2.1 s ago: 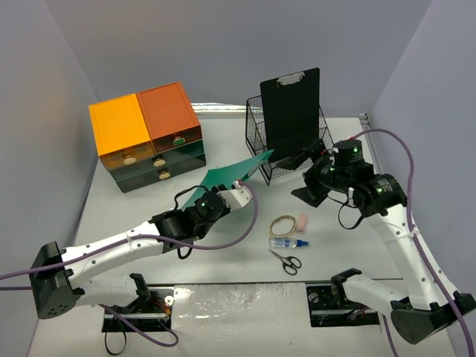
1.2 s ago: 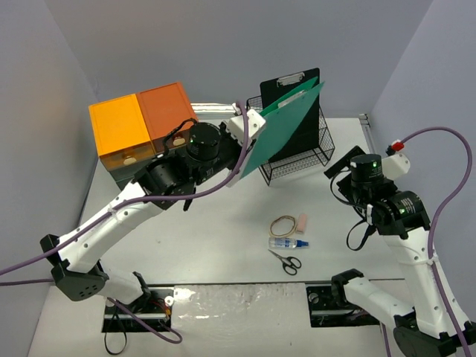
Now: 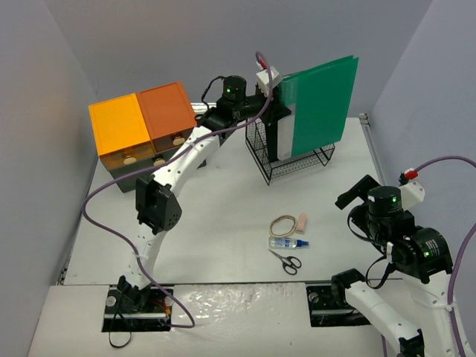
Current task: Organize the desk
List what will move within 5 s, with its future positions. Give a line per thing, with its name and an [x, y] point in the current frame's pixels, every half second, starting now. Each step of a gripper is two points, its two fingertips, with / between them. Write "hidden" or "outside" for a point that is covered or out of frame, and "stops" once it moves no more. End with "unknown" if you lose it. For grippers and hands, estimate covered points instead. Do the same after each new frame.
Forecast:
green folder: [314, 109] [294, 110] [293, 126] [300, 142] [309, 161] [304, 148] [290, 125] [286, 124] stops
robot's left gripper: [289, 108]/[290, 109] [269, 109]/[269, 110] [268, 122]/[272, 126] [276, 109]/[288, 125] [207, 116]/[229, 127] [146, 108]/[174, 111] [116, 115]/[144, 113] [103, 128]/[127, 120] [83, 138]/[105, 127] [70, 152]/[89, 138] [84, 149]/[101, 134]
robot's right gripper: [340, 197]/[364, 217] [339, 202]/[363, 224] [337, 206]/[360, 227] [338, 207]/[361, 228] [319, 194]/[343, 211] [287, 163]/[312, 173] [279, 130]/[302, 139] [280, 122]/[303, 131] [227, 147]/[249, 148] [221, 141]/[242, 141] [215, 140]/[235, 141]

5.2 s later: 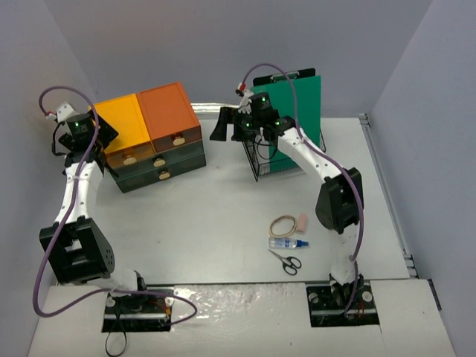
orange and green drawer organizer: [148, 137] [148, 137] [149, 136] [149, 135] [149, 135] [158, 132] [168, 134] [171, 135] stops
small translucent drawer: [125, 147] [125, 147] [126, 147] [126, 146] [126, 145] [135, 142] [150, 144] [154, 145] stops
robot's left gripper: [90, 144]/[106, 130] [97, 142]/[110, 127] [98, 141]/[111, 127] [99, 141]/[112, 127] [102, 139]/[113, 127] [113, 134]/[123, 124] [124, 139]/[135, 130] [129, 142]/[141, 133] [126, 148]/[141, 138] [106, 123]/[124, 114] [144, 117]/[157, 109]
robot's right gripper: [211, 136]/[230, 137] [200, 129]/[217, 130] [189, 112]/[203, 114] [183, 120]/[196, 124] [188, 117]/[195, 119] [197, 116]/[204, 117] [200, 119]/[217, 122] [208, 121]/[231, 125] [196, 158]/[216, 159] [189, 161]/[209, 161] [163, 173]/[180, 170]

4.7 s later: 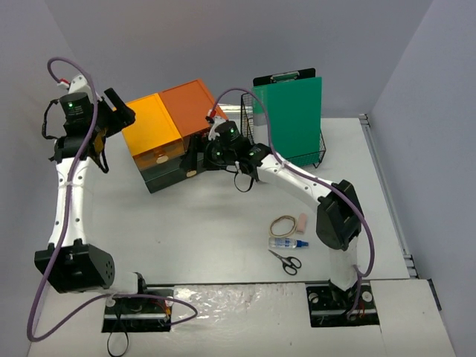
robot's left gripper: [116, 121]/[132, 112] [149, 111]/[161, 104] [156, 120]/[165, 113] [153, 122]/[164, 115] [152, 123]/[163, 117] stops
robot's right gripper: [180, 166]/[199, 165] [161, 174]/[178, 171] [156, 173]/[172, 173] [157, 147]/[166, 153] [157, 149]/[161, 157] [157, 165]/[159, 169] [158, 165]/[162, 170] [157, 163]/[161, 168] [154, 154]/[158, 159] [155, 155]/[158, 160] [158, 158]/[159, 161]

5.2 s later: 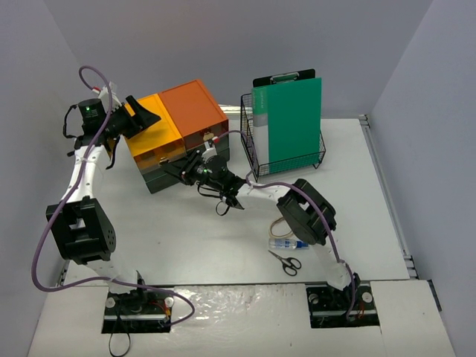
small translucent drawer: [157, 149] [158, 149] [158, 149] [158, 149] [157, 148] [156, 146] [158, 148] [164, 158] [168, 165] stops
robot's right gripper: [163, 165]/[164, 167] [182, 186]/[182, 186] [163, 168]/[171, 175] [159, 162]/[165, 169] [159, 155]/[165, 163] [158, 150]/[162, 156] [160, 152]/[162, 155] [171, 170]/[174, 173] [174, 172]/[187, 183] [215, 185]/[238, 194] [265, 220]/[289, 228]

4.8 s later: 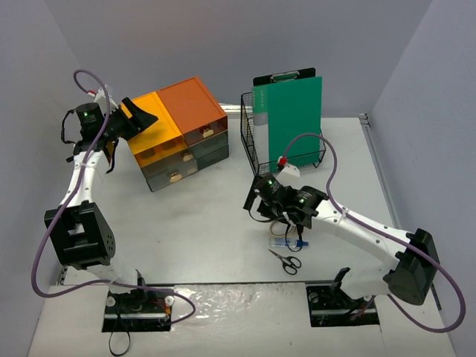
roll of masking tape: [283, 226] [283, 226] hidden hidden hidden hidden [245, 172] [199, 157] [183, 156] [171, 158] [163, 160]
robot's right gripper: [247, 205]/[273, 213] [274, 225]/[293, 231] [269, 228]/[284, 232] [267, 227]/[281, 231] [268, 227]/[277, 229] [270, 227]/[270, 227] [235, 175]/[235, 175] [182, 157]/[183, 157] [147, 158]/[148, 158] [146, 163]/[146, 163] [155, 161]/[156, 161]

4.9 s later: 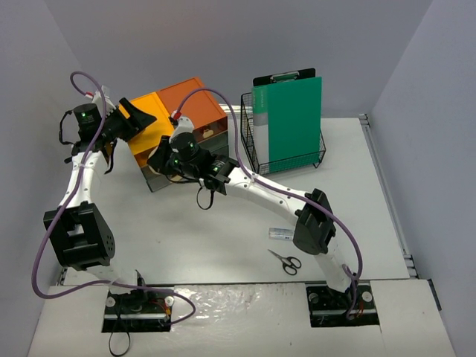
green folder: [287, 124] [287, 124] [287, 124] [287, 124] [287, 124] [287, 124] [287, 124] [287, 124] [287, 123] [281, 118] [279, 116]
black wire basket: [282, 137] [282, 137] [282, 137] [282, 137] [282, 137] [282, 137] [282, 137] [282, 137] [281, 135] [278, 128] [276, 126]
small translucent drawer: [168, 166] [169, 168] [170, 170] [170, 170] [170, 170] [164, 159] [156, 145] [155, 142] stops
robot's right gripper: [149, 161]/[150, 161] [162, 158]/[164, 158] [160, 159]/[173, 159] [181, 172]/[194, 170] [186, 191]/[198, 188] [169, 182]/[182, 179] [167, 151]/[181, 148] [174, 156]/[188, 154] [215, 130]/[226, 136] [210, 118]/[215, 126] [205, 130]/[209, 138]

